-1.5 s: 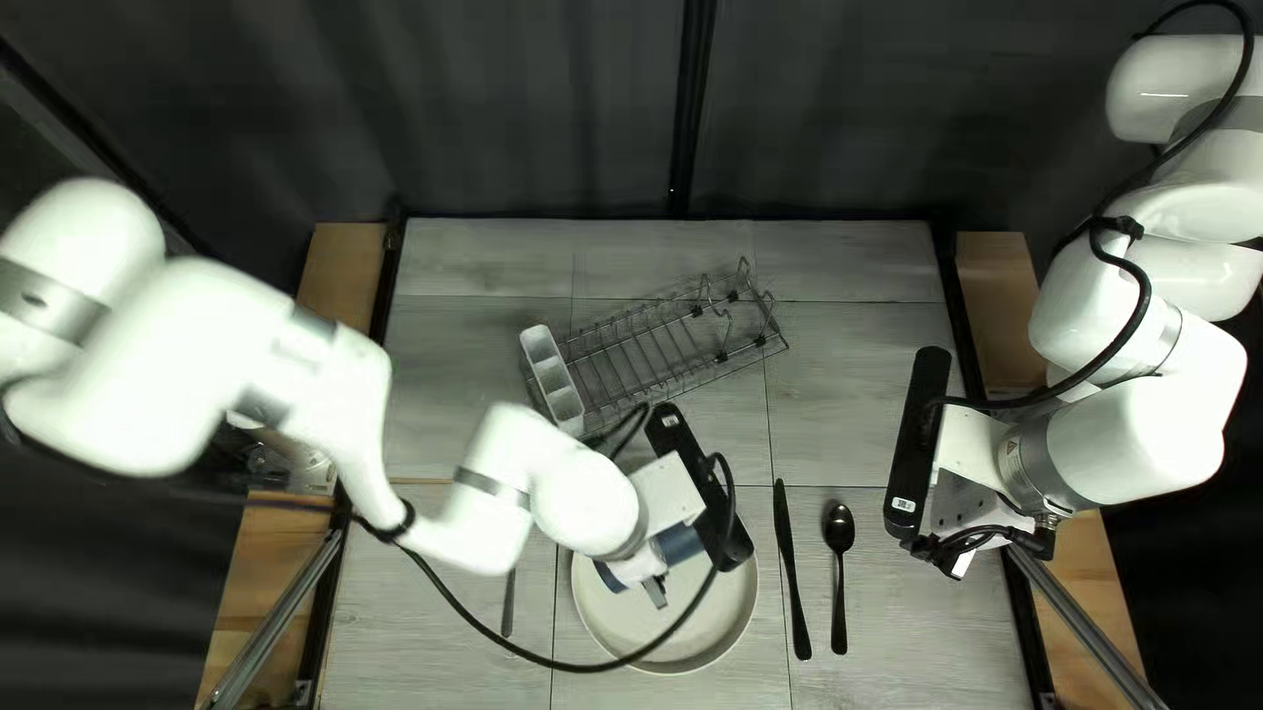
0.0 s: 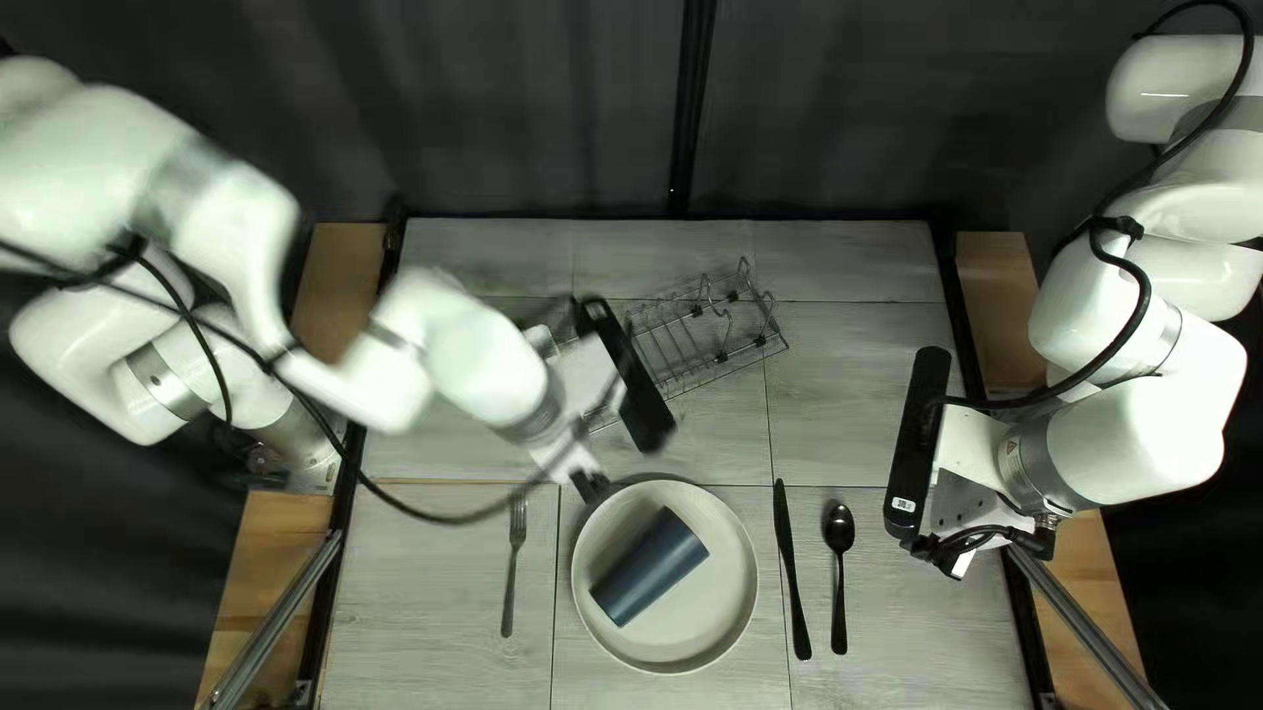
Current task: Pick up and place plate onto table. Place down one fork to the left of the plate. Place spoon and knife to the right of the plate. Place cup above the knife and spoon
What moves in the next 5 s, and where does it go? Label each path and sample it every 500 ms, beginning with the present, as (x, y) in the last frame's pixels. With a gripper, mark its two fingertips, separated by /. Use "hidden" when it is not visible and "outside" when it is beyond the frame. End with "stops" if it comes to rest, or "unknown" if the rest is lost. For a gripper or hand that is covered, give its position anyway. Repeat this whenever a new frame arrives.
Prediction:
dark blue cup: (649, 566) (636, 551) (628, 544) (628, 544) (628, 544) (628, 544) (628, 544) (628, 544) (629, 559) (633, 573) (638, 586)
robot's left gripper: (563, 421)/(593, 487) (467, 307)/(492, 382) stops
robot's right gripper: (915, 546)/(929, 468) (915, 546)/(929, 468) (858, 548)/(875, 476) (775, 535)/(791, 472) (749, 511)/(764, 451) (698, 497)/(714, 442) (671, 525)/(684, 470) (650, 556)/(661, 498) (654, 587)/(660, 524) (661, 599)/(662, 534) (668, 611)/(666, 545)

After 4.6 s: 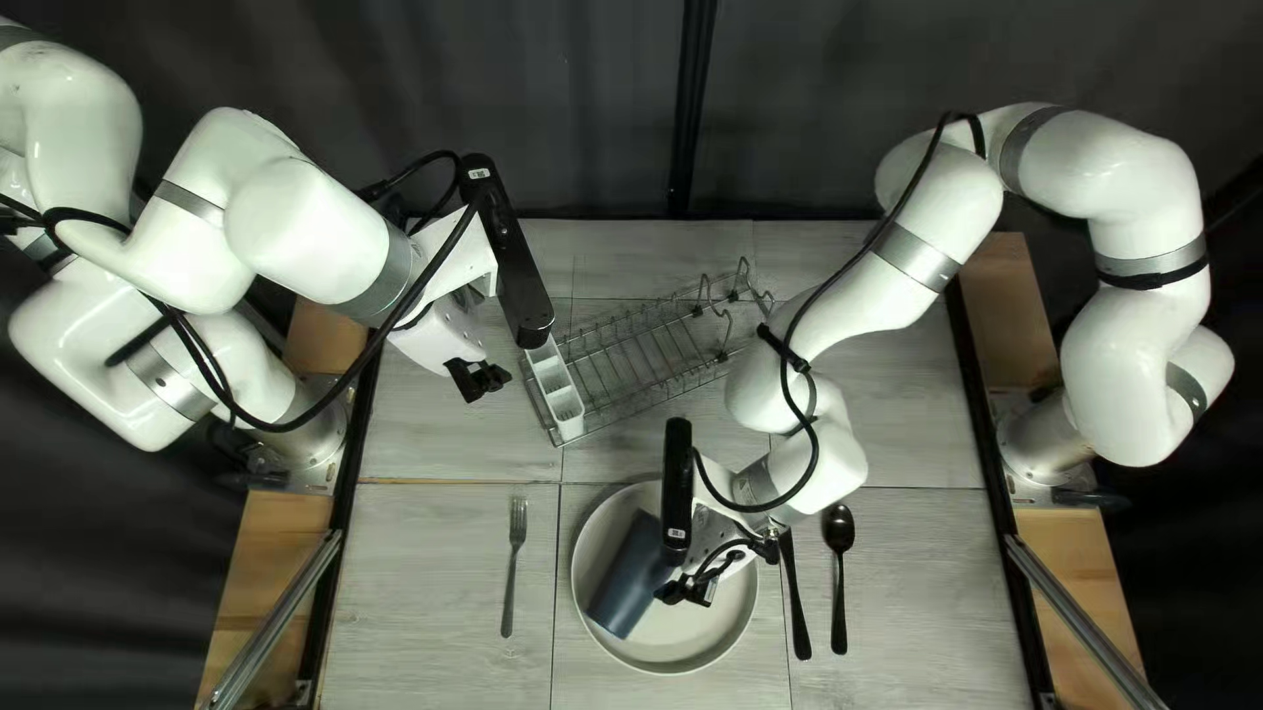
dark blue cup: (634, 574) (639, 588) (639, 596) (638, 599) (672, 542) (712, 477) (756, 417) (768, 408) stops
robot's right gripper: (662, 599)/(662, 535) (669, 614)/(666, 547) (671, 633)/(664, 563) (655, 627)/(655, 627) (666, 619)/(666, 619) (713, 526)/(713, 526) (778, 418)/(778, 418) (772, 401)/(772, 401) (761, 425)/(776, 390) (783, 432)/(810, 367) (815, 469)/(842, 400)

